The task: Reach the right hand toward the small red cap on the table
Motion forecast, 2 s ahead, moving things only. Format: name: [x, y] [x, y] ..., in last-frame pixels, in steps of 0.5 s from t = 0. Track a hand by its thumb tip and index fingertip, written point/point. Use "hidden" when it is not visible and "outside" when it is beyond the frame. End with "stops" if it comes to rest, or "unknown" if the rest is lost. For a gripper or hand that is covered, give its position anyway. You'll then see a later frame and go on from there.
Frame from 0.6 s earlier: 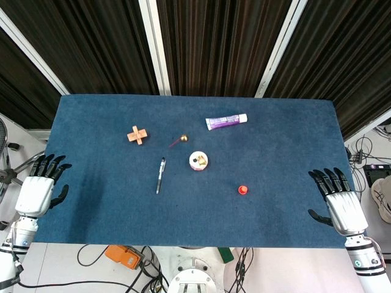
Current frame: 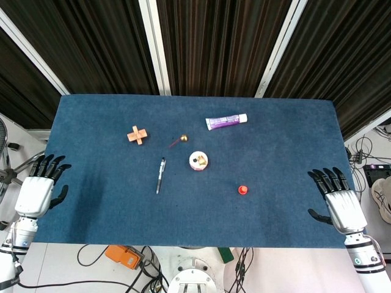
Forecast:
right robot hand: [308, 209]/[307, 172] [285, 208]/[280, 181] [257, 196]/[251, 177] [249, 194]/[244, 180] [243, 195]/[241, 185]

